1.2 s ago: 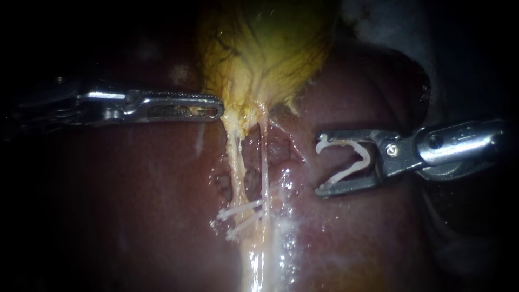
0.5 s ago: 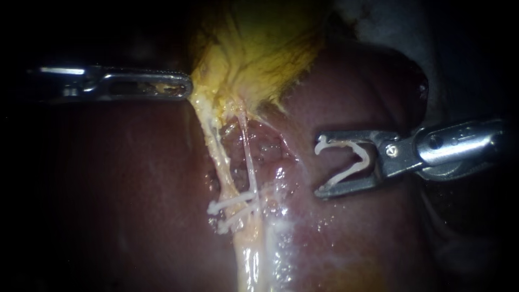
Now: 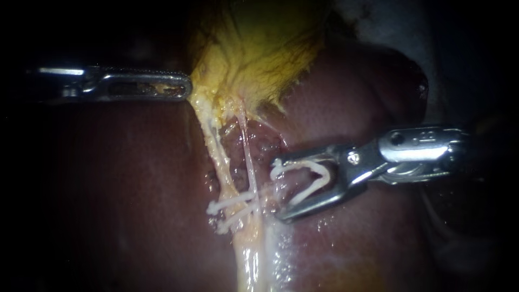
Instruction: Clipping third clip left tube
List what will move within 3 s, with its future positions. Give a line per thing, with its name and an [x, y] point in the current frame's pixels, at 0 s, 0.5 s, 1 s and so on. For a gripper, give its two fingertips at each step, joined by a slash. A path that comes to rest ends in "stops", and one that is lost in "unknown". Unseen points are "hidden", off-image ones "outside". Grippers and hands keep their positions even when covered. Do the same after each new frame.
white surgical clip: [302, 182] [270, 183] [262, 179] [245, 181] [227, 184] [219, 175] [215, 166]
right gripper: [273, 162]/[277, 217] [244, 165]/[247, 214] [240, 162]/[241, 204] [223, 168]/[222, 208] [203, 173]/[205, 211] [194, 167]/[198, 196] [189, 165]/[190, 180]

